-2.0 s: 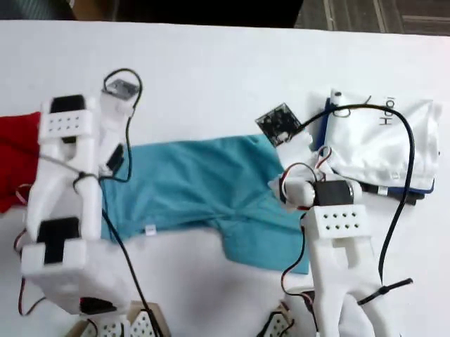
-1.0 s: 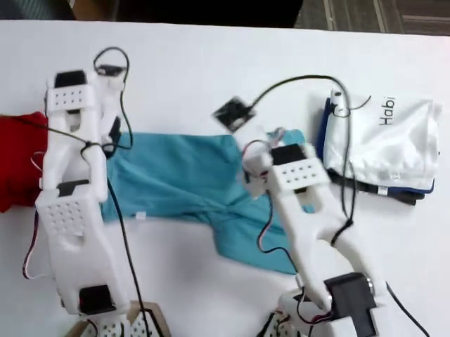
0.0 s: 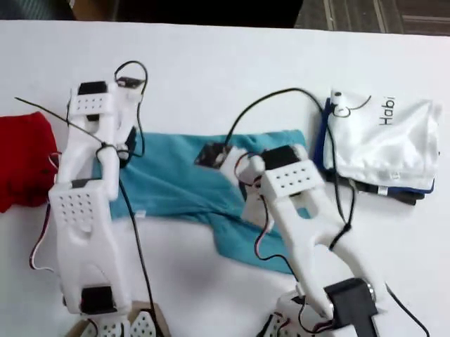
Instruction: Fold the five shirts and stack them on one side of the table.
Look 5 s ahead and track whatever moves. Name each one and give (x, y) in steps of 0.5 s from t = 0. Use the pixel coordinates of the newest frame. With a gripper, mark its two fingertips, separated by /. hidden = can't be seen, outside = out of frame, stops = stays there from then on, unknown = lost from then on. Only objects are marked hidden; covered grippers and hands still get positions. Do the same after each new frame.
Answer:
teal shirt: (211, 187) (211, 187) (211, 187) (211, 187) (211, 187) (211, 187) (211, 187) (211, 187) (211, 187) (207, 183) (203, 177)
right gripper: (246, 203)/(255, 197) (252, 201)/(261, 196) (253, 203)/(262, 198) (243, 214)/(252, 208) (236, 231)/(245, 223) (237, 244)/(246, 235) (237, 249)/(248, 239) (238, 250)/(247, 242) (239, 241)/(246, 236) (236, 212)/(243, 207) (232, 175)/(239, 171)

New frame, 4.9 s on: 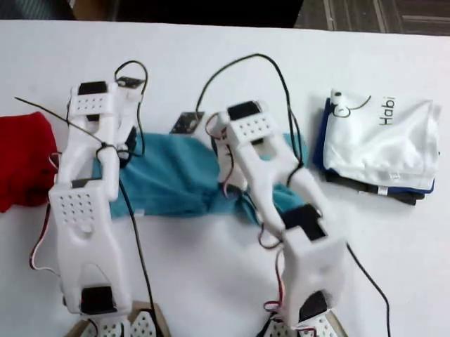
teal shirt: (203, 178) (201, 173) (199, 170) (198, 167) (196, 164) (198, 166) stops
right gripper: (231, 178)/(238, 174) (237, 164)/(244, 160) (236, 156)/(244, 152) (232, 152)/(239, 148) (228, 149)/(235, 145) (232, 140)/(239, 136) (230, 156)/(239, 151) (225, 162)/(235, 157) (208, 165)/(219, 159) (195, 175)/(205, 168) (194, 183)/(203, 177)

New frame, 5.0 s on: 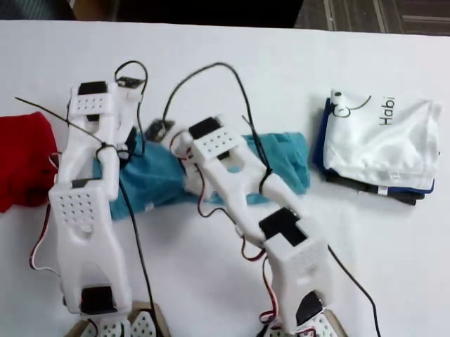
left gripper: (121, 166)/(112, 167) (121, 166)/(112, 167) (121, 166)/(112, 167) (121, 166)/(112, 167) (121, 166)/(112, 167) (121, 166)/(112, 167) (121, 166)/(112, 167) (121, 166)/(112, 167) (121, 166)/(112, 167) (117, 162)/(109, 164) (104, 148)/(95, 150)
right gripper: (194, 183)/(203, 177) (178, 186)/(188, 179) (168, 183)/(177, 177) (193, 159)/(202, 154) (255, 140)/(265, 136) (260, 141)/(270, 138) (265, 142)/(274, 139) (277, 142)/(287, 139) (292, 139)/(301, 137) (294, 139)/(304, 137) (293, 181)/(303, 179)

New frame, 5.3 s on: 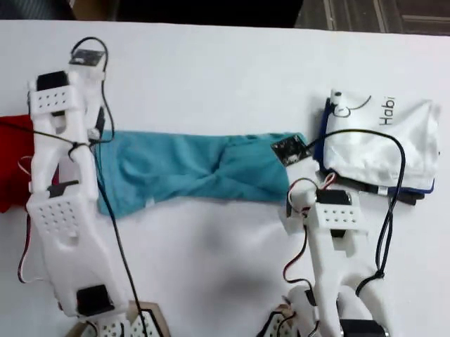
teal shirt: (200, 168) (200, 168) (200, 168) (200, 168) (199, 163) (198, 162) (198, 163) (198, 163) (197, 163) (197, 163) (182, 158)
left gripper: (96, 142)/(88, 144) (97, 153)/(86, 155) (100, 151)/(82, 152) (108, 154)/(91, 156) (110, 140)/(100, 143) (109, 143)/(98, 144) (109, 150)/(93, 151) (109, 158)/(89, 157) (107, 158)/(93, 158) (105, 157)/(97, 159) (93, 128)/(85, 131)
right gripper: (289, 216)/(299, 213) (289, 217)/(299, 214) (289, 219)/(299, 216) (288, 222)/(298, 219) (288, 223)/(297, 220) (295, 231)/(304, 230) (303, 242)/(312, 242) (312, 253)/(321, 254) (313, 253)/(321, 254) (314, 253)/(322, 254) (326, 255)/(334, 258)

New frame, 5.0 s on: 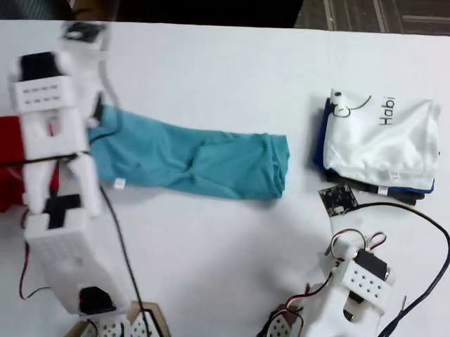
teal shirt: (182, 158) (225, 160) (239, 160) (240, 161) stops
left gripper: (93, 128)/(85, 131) (212, 143)/(206, 139) (265, 155)/(260, 148) (270, 158)/(263, 148) (238, 144)/(226, 131) (186, 118)/(174, 110) outside outside outside outside outside
right gripper: (326, 255)/(334, 258) (326, 255)/(334, 258) (326, 255)/(334, 258) (326, 255)/(334, 258) (326, 255)/(334, 258) (312, 243)/(321, 244) (278, 213)/(288, 210) (213, 152)/(223, 147) (207, 151)/(216, 146) (212, 150)/(221, 145) (219, 148)/(228, 143)

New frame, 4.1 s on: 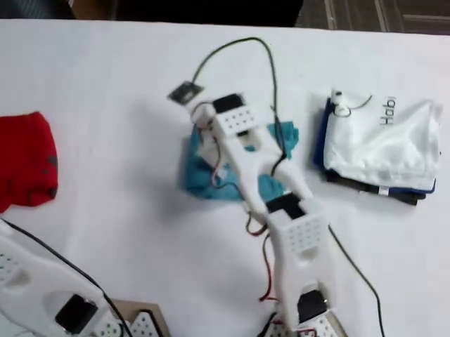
teal shirt: (240, 161) (240, 163) (241, 164) (241, 166) (241, 166) (246, 168) stops
right gripper: (206, 151)/(215, 146) (213, 149)/(222, 145) (221, 147)/(230, 143) (228, 147)/(237, 143) (234, 150)/(243, 146) (264, 157)/(274, 154) (274, 172)/(283, 170) (232, 186)/(241, 181) (222, 180)/(232, 175) (249, 160)/(264, 157) (267, 152)/(283, 151)

